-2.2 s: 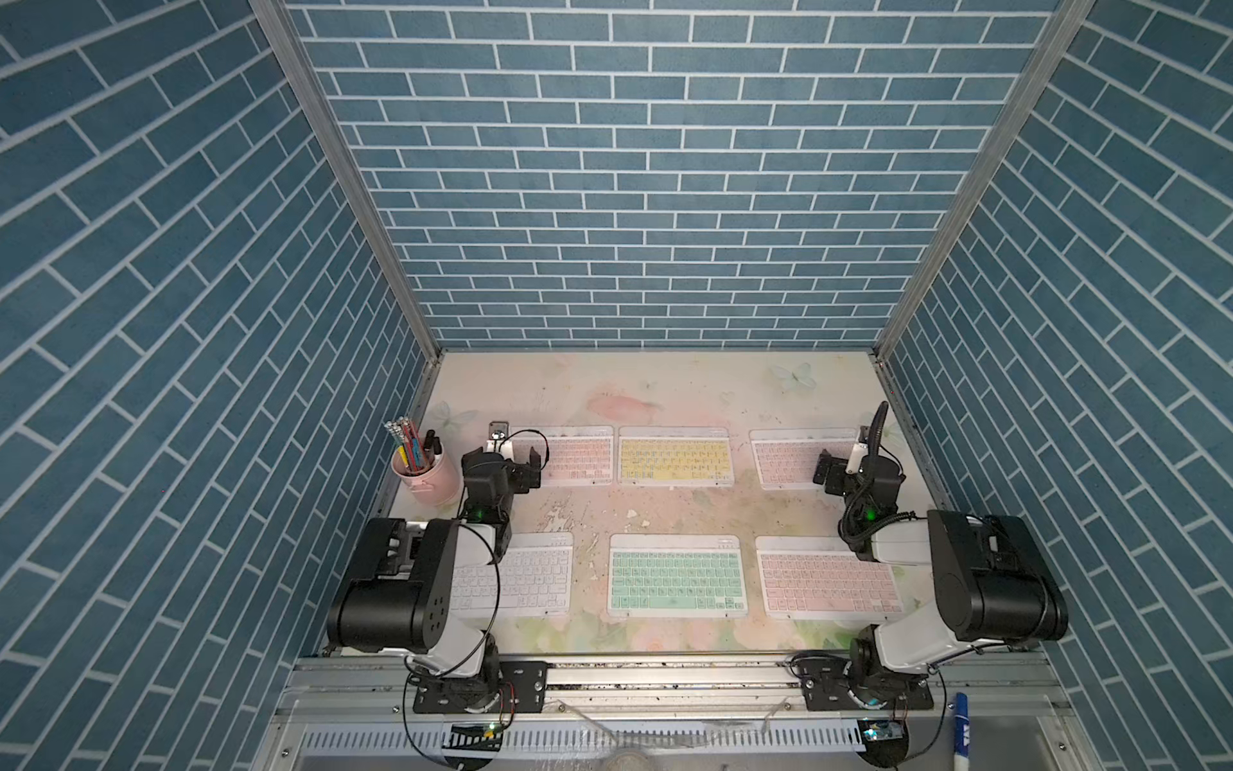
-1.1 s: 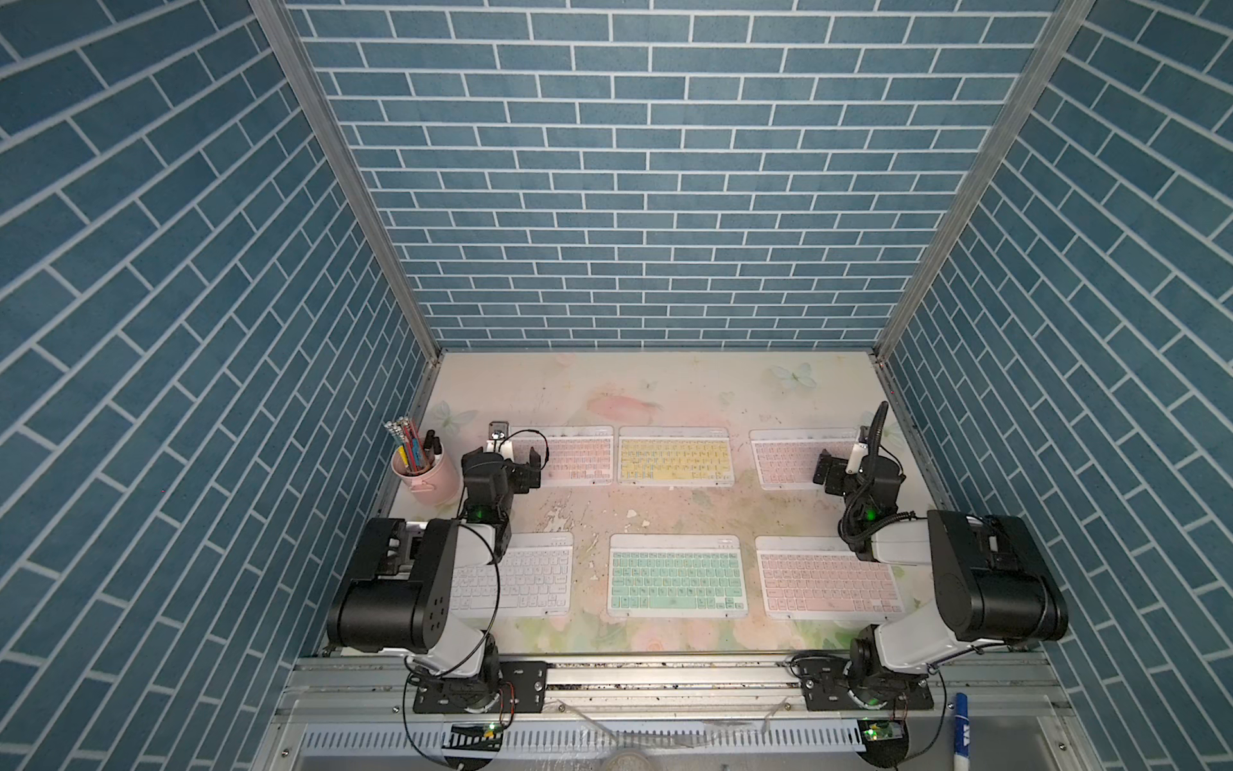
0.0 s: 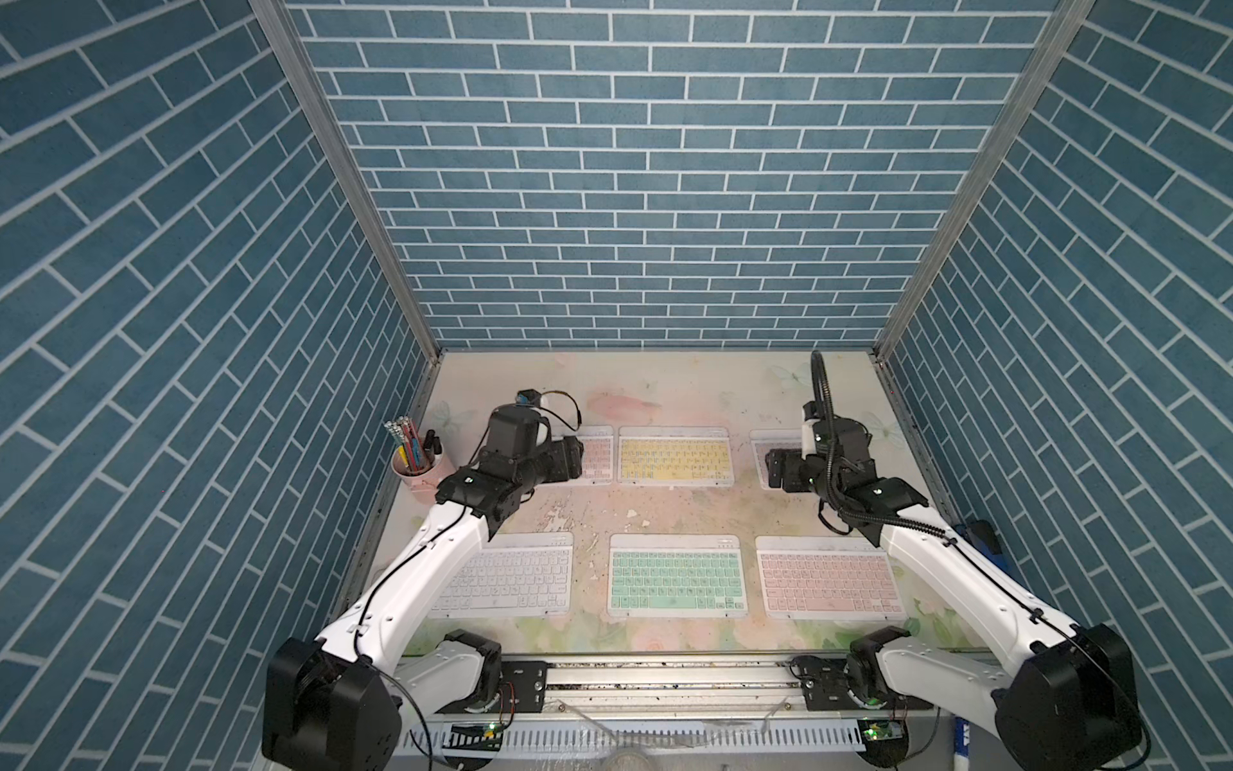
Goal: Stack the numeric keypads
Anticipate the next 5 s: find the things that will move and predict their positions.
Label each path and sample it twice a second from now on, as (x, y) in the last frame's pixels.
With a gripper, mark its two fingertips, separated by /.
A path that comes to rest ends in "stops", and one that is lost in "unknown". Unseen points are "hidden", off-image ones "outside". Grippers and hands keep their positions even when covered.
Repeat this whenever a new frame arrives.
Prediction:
green keyboard: (676, 576) (676, 576) (676, 576) (676, 576) (676, 576) (676, 576) (677, 576) (675, 576) (669, 565) (667, 551) (671, 552)
robot's left gripper: (546, 451)/(582, 447) (580, 556)/(616, 558) (601, 571)/(636, 572) (609, 586)/(643, 589) (608, 586)/(642, 590) (610, 587)/(645, 592) (610, 587)/(645, 592) (606, 585)/(642, 589) stops
robot's right gripper: (769, 458)/(813, 458) (739, 545)/(778, 542) (721, 564)/(759, 565) (713, 574)/(750, 579) (713, 579)/(751, 584) (705, 572)/(742, 577) (711, 569)/(741, 580) (713, 568)/(737, 580) (711, 563)/(730, 574) (704, 524)/(717, 533) (702, 523)/(715, 531)

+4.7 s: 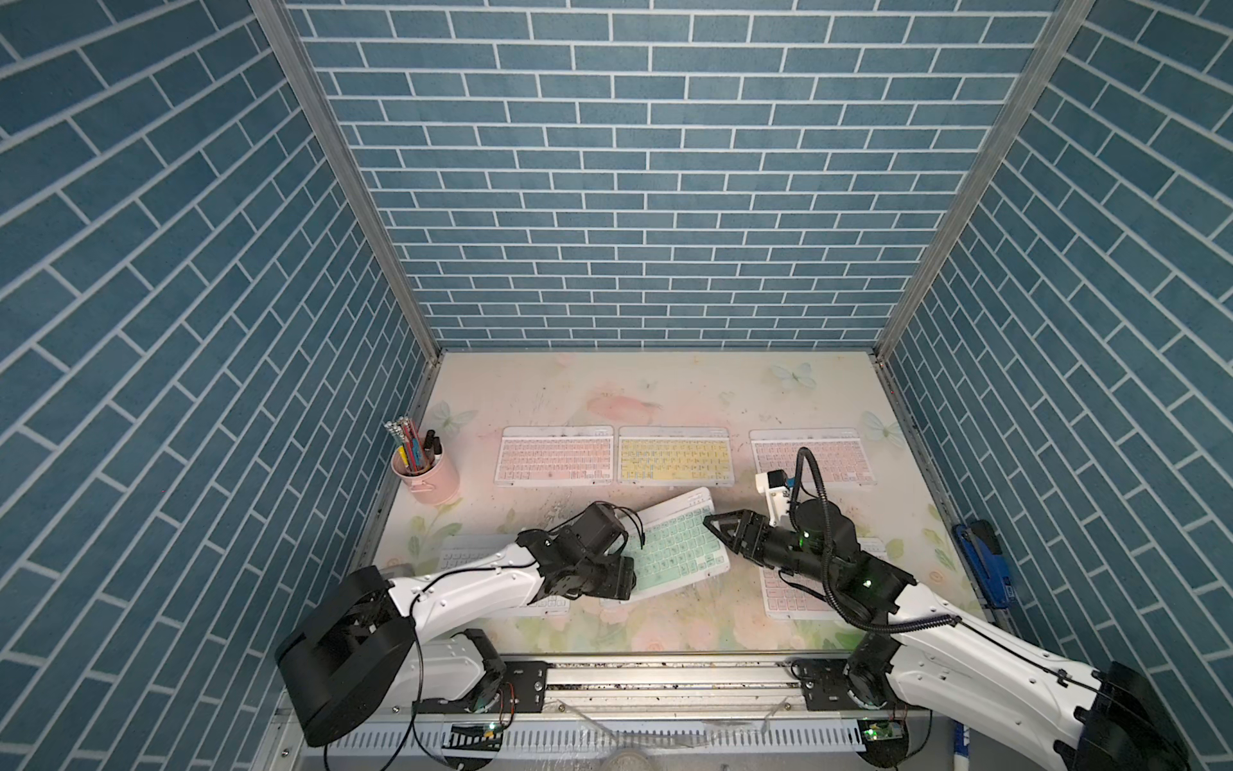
green keyboard: (667, 547) (675, 556) (683, 564) (688, 559) (687, 542) (682, 484) (680, 443) stops
robot's left gripper: (600, 581)/(636, 585) (599, 584)/(635, 587) (617, 586)/(651, 591) (617, 575)/(652, 580) (598, 542)/(634, 540) (581, 501)/(617, 495) stops
robot's right gripper: (703, 522)/(716, 531) (700, 524)/(711, 531) (696, 574)/(705, 579) (710, 570)/(713, 571) (712, 555)/(714, 556) (703, 497)/(705, 498) (702, 450)/(703, 451) stops

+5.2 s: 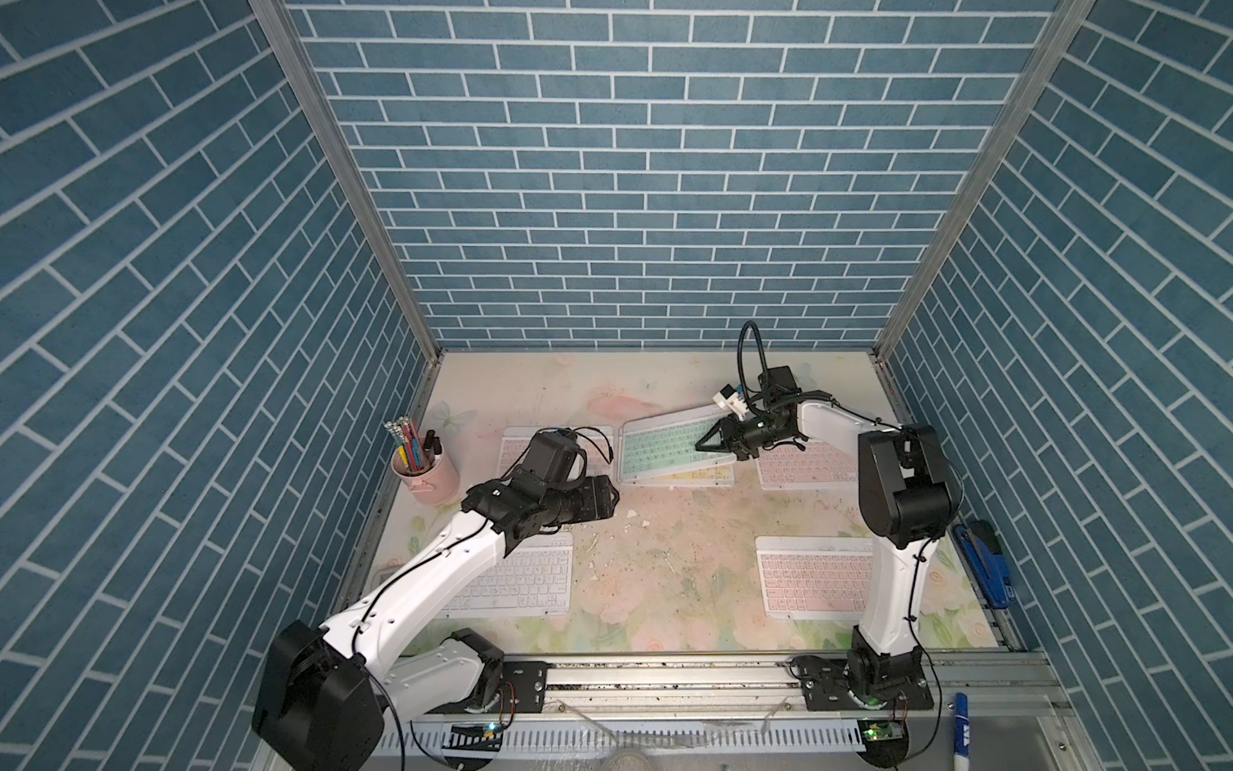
pink keyboard: (826, 578) (826, 578) (826, 578) (826, 578) (826, 578) (826, 578) (826, 578) (825, 578) (767, 580) (711, 559) (690, 549)
robot's left gripper: (582, 502)/(617, 496) (582, 501)/(618, 495) (582, 504)/(617, 498) (581, 505)/(616, 500) (586, 501)/(622, 497) (603, 487)/(636, 484) (595, 497)/(629, 494) (590, 503)/(625, 501) (581, 506)/(617, 503) (569, 514)/(606, 512) (578, 533)/(615, 532)
robot's right gripper: (698, 447)/(706, 452) (703, 447)/(717, 453) (710, 454)/(726, 459) (718, 456)/(735, 461) (738, 465)/(754, 468) (762, 534)/(783, 535) (773, 577)/(797, 578) (757, 576)/(780, 577) (701, 550)/(722, 549) (632, 543)/(650, 540) (706, 537)/(728, 540)

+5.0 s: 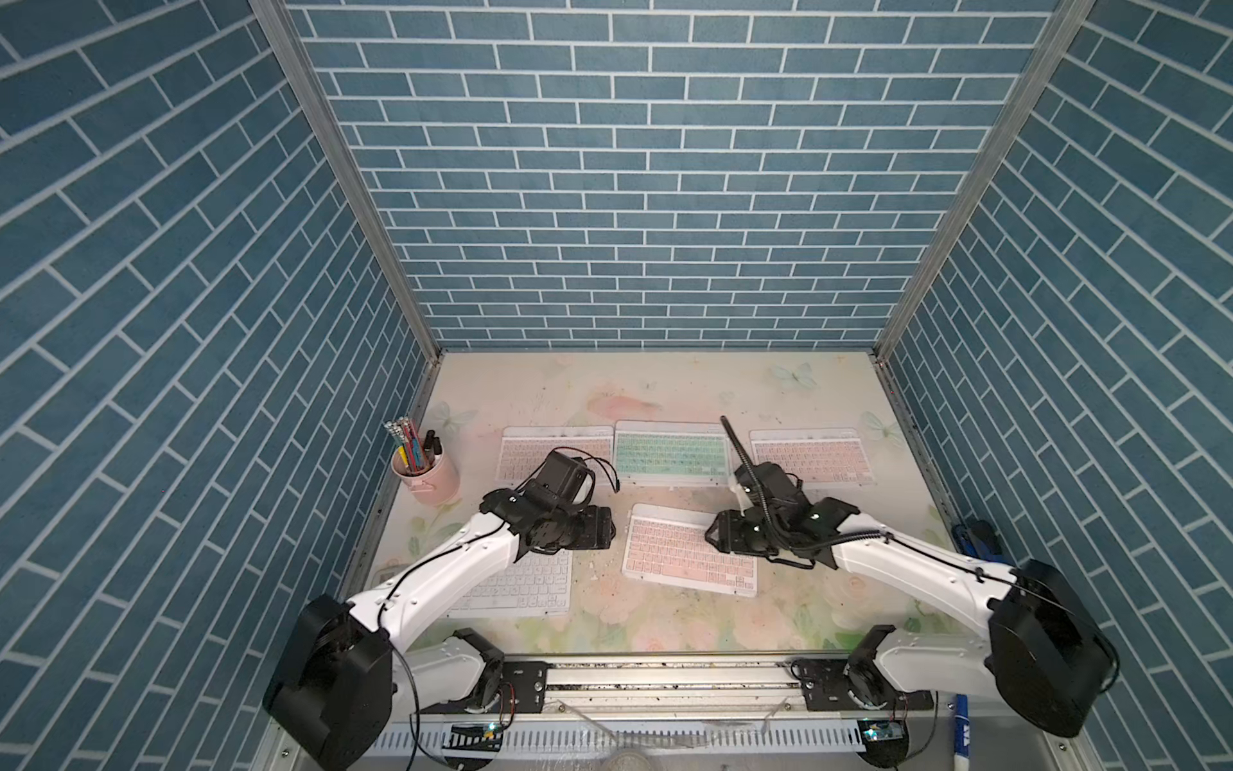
robot's left gripper: (578, 533)/(615, 532) (603, 543)/(637, 545) (619, 553)/(653, 556) (630, 564)/(664, 567) (630, 559)/(665, 562) (627, 557)/(662, 559) (617, 554)/(653, 556) (613, 555)/(649, 558) (611, 558)/(646, 561) (612, 558)/(647, 561) (645, 558)/(676, 562)
robot's right gripper: (706, 537)/(728, 540) (752, 559)/(778, 572) (750, 561)/(776, 575) (736, 542)/(760, 555) (747, 548)/(774, 559) (731, 543)/(753, 551) (725, 526)/(743, 538) (723, 522)/(738, 532) (723, 530)/(735, 541) (722, 528)/(732, 537) (709, 545)/(717, 554)

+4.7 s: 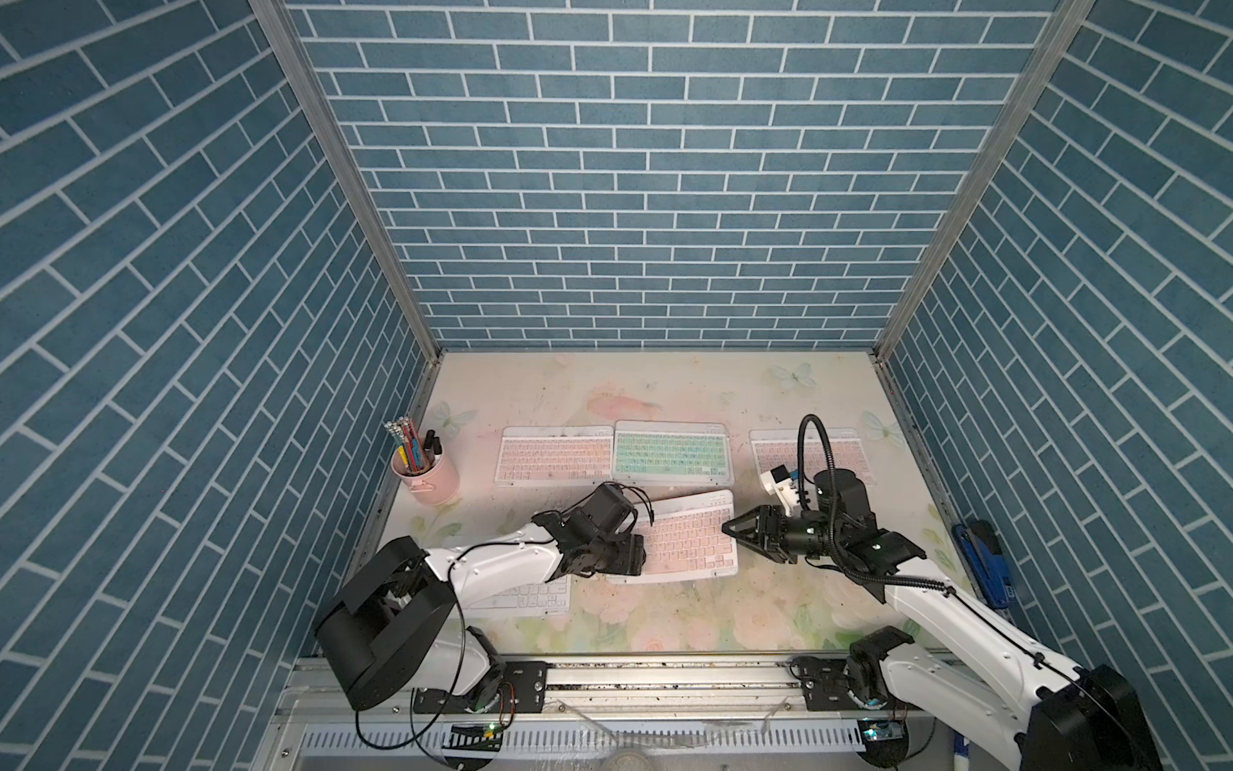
pink keyboard: (672, 538) (683, 544) (688, 549) (690, 520) (690, 464) (687, 452) (685, 442) (680, 438) (678, 441) stops
robot's left gripper: (612, 558)/(647, 561) (645, 558)/(677, 562) (637, 548)/(670, 552) (615, 519)/(649, 518) (604, 512)/(638, 509) stops
robot's right gripper: (721, 528)/(731, 538) (711, 548)/(719, 554) (719, 557)/(720, 558) (720, 528)/(721, 528) (721, 470)/(722, 471) (719, 447)/(719, 448) (713, 444)/(714, 445) (706, 441)/(707, 442) (704, 445)/(706, 447) (707, 446)/(714, 451) (718, 449)/(727, 453)

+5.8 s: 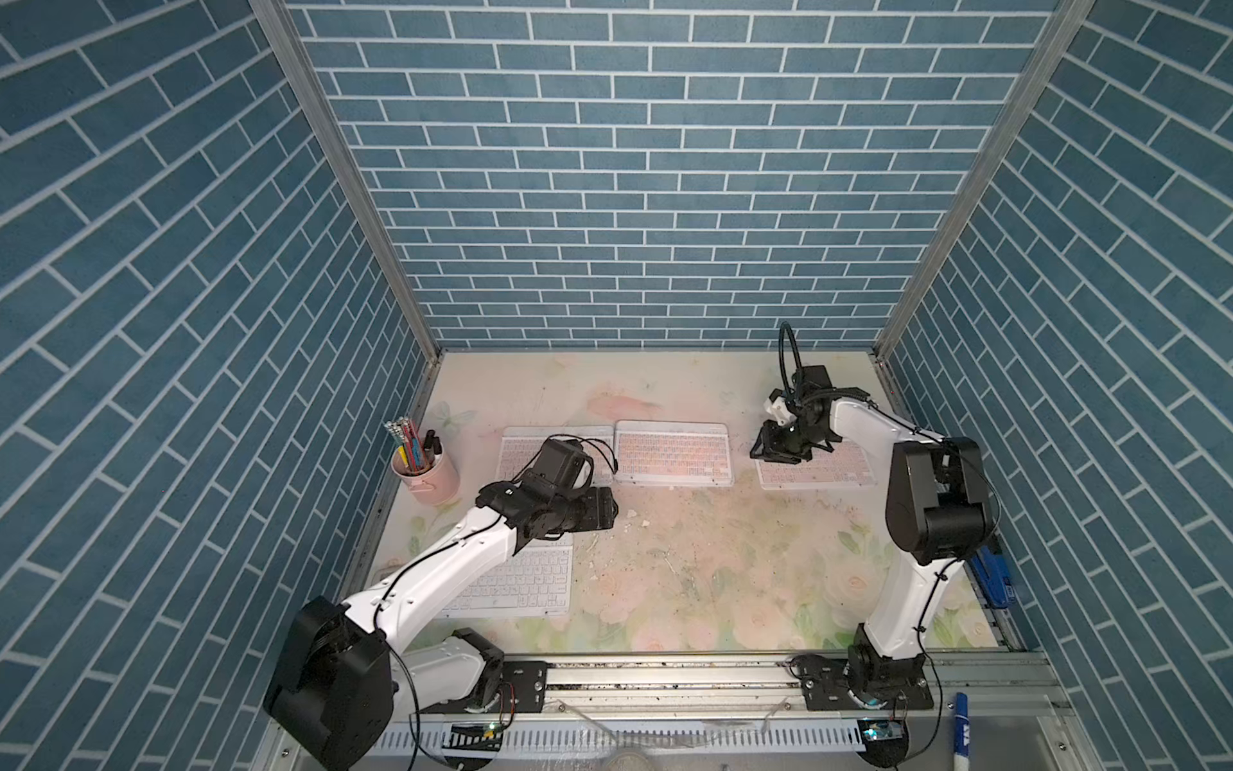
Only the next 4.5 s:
pink keyboard: (811, 459) (811, 460) (810, 461) (801, 479) (790, 509) (768, 547) (740, 574) (734, 574) (732, 573) (724, 569)
robot's left gripper: (581, 514)/(617, 510) (579, 514)/(615, 510) (580, 514)/(616, 510) (581, 514)/(616, 510) (580, 512)/(615, 508) (578, 514)/(614, 510) (576, 519)/(612, 516) (584, 526)/(620, 525) (603, 524)/(637, 525) (604, 524)/(638, 526)
robot's right gripper: (753, 455)/(765, 458) (786, 463)/(799, 467) (783, 467)/(796, 472) (759, 493)/(773, 496) (739, 520)/(753, 522) (716, 555)/(731, 555) (674, 575)/(688, 572) (754, 579)/(786, 590) (781, 585)/(824, 617) (746, 538)/(784, 562)

